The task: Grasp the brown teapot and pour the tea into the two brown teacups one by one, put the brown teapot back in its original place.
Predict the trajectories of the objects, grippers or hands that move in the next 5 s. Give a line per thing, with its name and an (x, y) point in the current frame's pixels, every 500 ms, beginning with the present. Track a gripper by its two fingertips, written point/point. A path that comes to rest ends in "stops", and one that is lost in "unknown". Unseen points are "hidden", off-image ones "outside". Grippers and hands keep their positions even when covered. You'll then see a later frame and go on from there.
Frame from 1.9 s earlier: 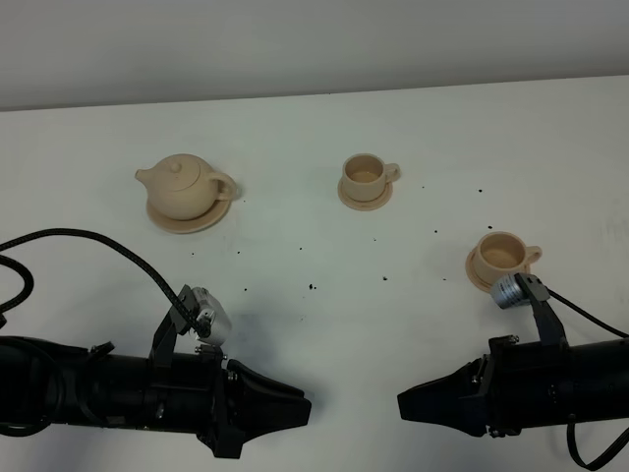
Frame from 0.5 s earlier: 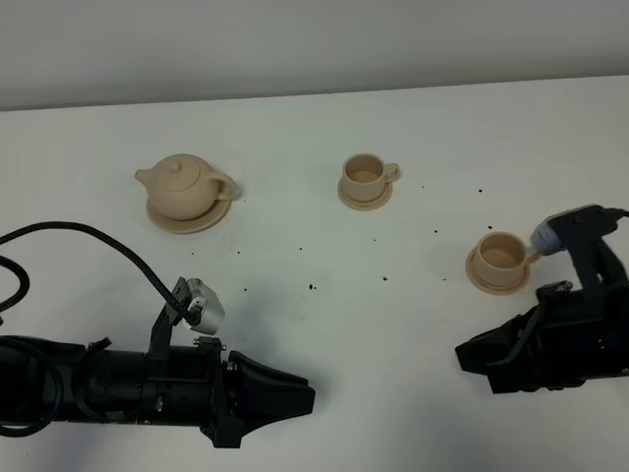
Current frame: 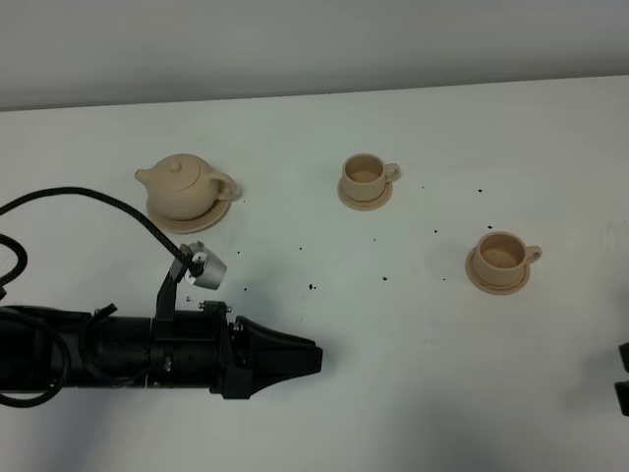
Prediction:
left gripper: (320, 368)/(321, 351) (328, 322)/(330, 305) (309, 285)/(311, 268) (284, 271)/(287, 253) (261, 256)/(264, 239) (249, 232)/(253, 215) (239, 215)/(243, 198) (235, 197)/(243, 178) (241, 180)/(260, 165) (247, 159)/(275, 161) (242, 161)/(271, 165)

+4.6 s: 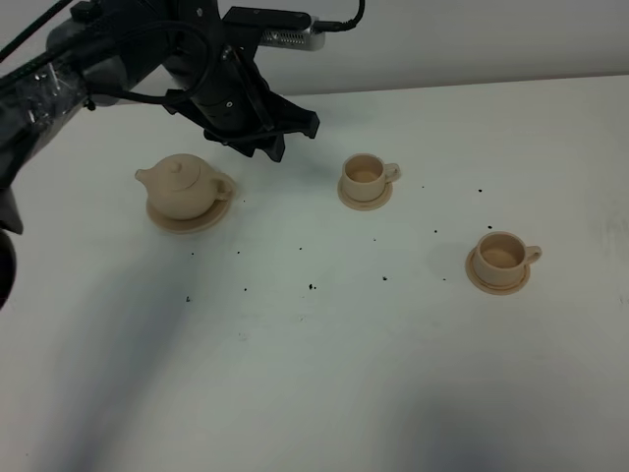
left gripper: (249, 155)/(278, 160) (240, 162)/(269, 166) (231, 169)/(260, 172) (224, 175)/(253, 178) (221, 194)/(247, 199) (215, 195)/(239, 203) (220, 197)/(245, 205) (227, 199)/(251, 205) (226, 200)/(250, 206) (201, 211)/(225, 221) (189, 223)/(214, 234)

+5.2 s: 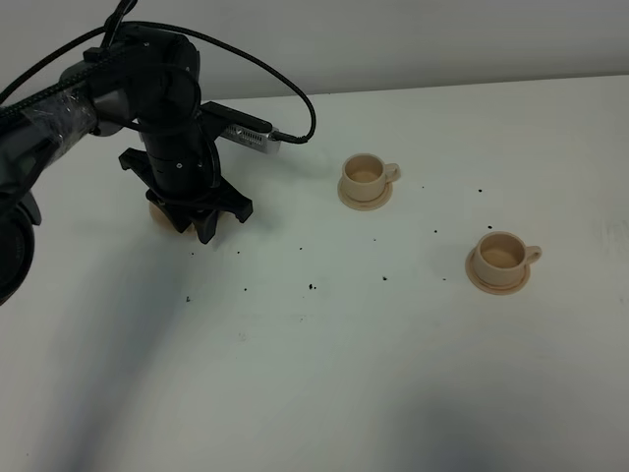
left gripper: (181, 231)/(205, 243) (169, 238)/(193, 249) (180, 229)/(206, 237) (158, 203)/(185, 207) (129, 198)/(157, 201) (138, 225)/(164, 229) (144, 226)/(170, 231) (150, 222)/(175, 226) (156, 217)/(181, 221) (156, 216)/(177, 220) (154, 216)/(170, 220)

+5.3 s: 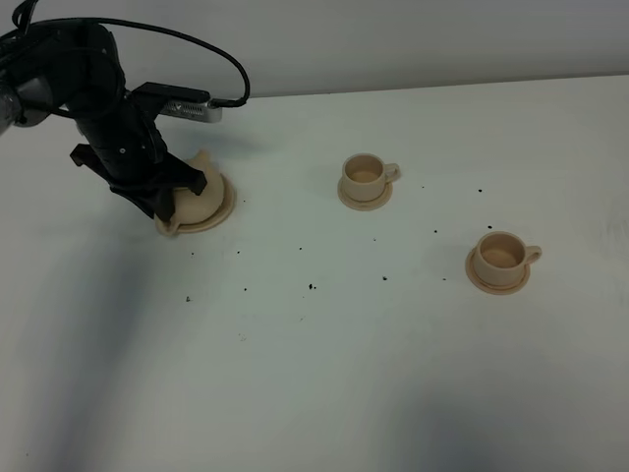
brown teapot: (191, 191) (169, 189) (196, 170) (230, 156) (264, 142) (298, 128) (308, 134) (317, 140) (314, 139) stops
left gripper: (152, 216)/(166, 219) (130, 210)/(142, 215) (155, 192)/(164, 195) (192, 177)/(200, 179) (229, 161)/(236, 164) (266, 146)/(272, 148) (274, 146)/(280, 148) (282, 146)/(288, 148) (279, 138)/(284, 142) (276, 131)/(281, 135) (279, 125)/(284, 129)

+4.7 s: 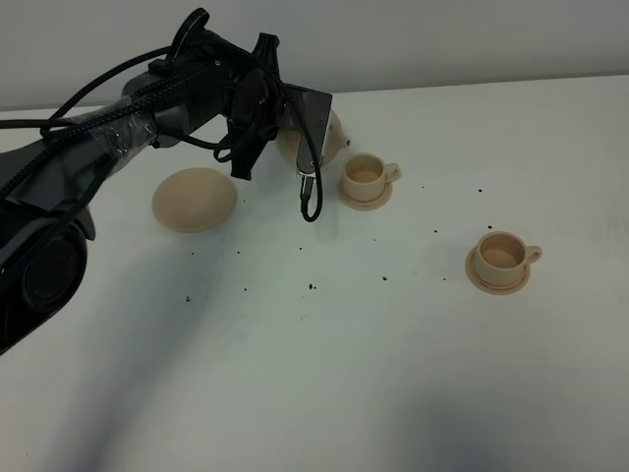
brown teapot: (309, 137) (316, 135) (324, 133) (327, 130) (333, 124) (333, 125) (334, 124) (336, 120) stops
left gripper: (274, 128)/(279, 132) (283, 123)/(288, 127) (292, 117)/(297, 121) (298, 111)/(303, 115) (305, 104)/(310, 108) (307, 102)/(312, 106) (310, 101)/(315, 105) (312, 96)/(317, 100) stops

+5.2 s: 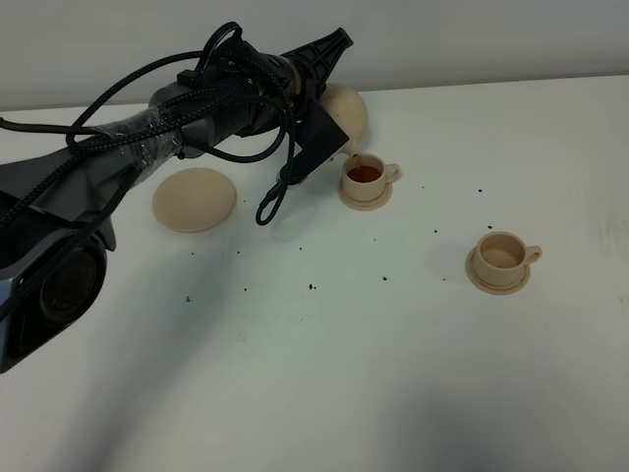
brown teapot: (333, 119) (336, 116) (336, 116) (337, 116) (339, 121) (333, 129) (303, 144) (296, 187) (349, 191) (409, 189) (439, 201)
left gripper: (314, 92)/(319, 96) (316, 89)/(321, 93) (316, 89)/(321, 93) (317, 90)/(322, 94) (315, 97)/(319, 101) (302, 108)/(308, 112) (266, 130)/(272, 134) (258, 178)/(265, 182) (308, 186)/(315, 189) (366, 187)/(372, 190) (397, 193)/(403, 198)

